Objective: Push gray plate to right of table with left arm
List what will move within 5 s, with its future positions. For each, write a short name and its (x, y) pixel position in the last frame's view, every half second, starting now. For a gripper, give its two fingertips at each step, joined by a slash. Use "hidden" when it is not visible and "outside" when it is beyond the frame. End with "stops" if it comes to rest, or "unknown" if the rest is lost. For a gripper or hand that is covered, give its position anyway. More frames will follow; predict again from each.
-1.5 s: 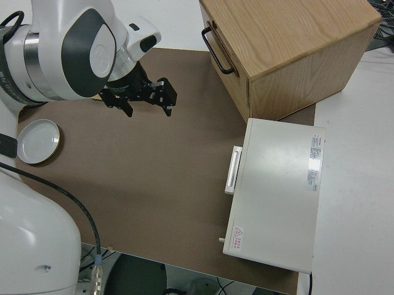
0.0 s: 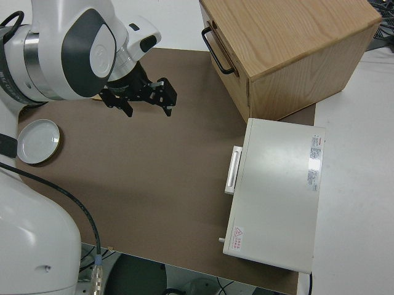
gray plate: (38, 141) (38, 141) (38, 141) (38, 141) (38, 141) (38, 141) (38, 141) (38, 142) (45, 144) (66, 150) (87, 155)
left gripper: outside outside outside outside (7, 141)/(7, 143) (12, 142)/(12, 144) (18, 143)/(18, 145) (22, 144)/(22, 146) (28, 146)/(27, 148) (49, 153)/(48, 154) (69, 159)/(69, 161)

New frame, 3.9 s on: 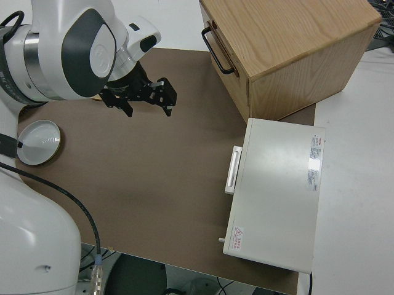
gray plate: (39, 143) (60, 148) (82, 154) (101, 159) (115, 166) (122, 167) (127, 168) stops
left gripper: (22, 144)/(22, 146) (43, 151)/(42, 153) (64, 157)/(63, 159) (82, 164)/(81, 166) (96, 170)/(95, 172) (105, 172)/(105, 174) (114, 173)/(113, 175) (108, 165)/(107, 168) (74, 149)/(73, 152) (53, 139)/(52, 142) outside

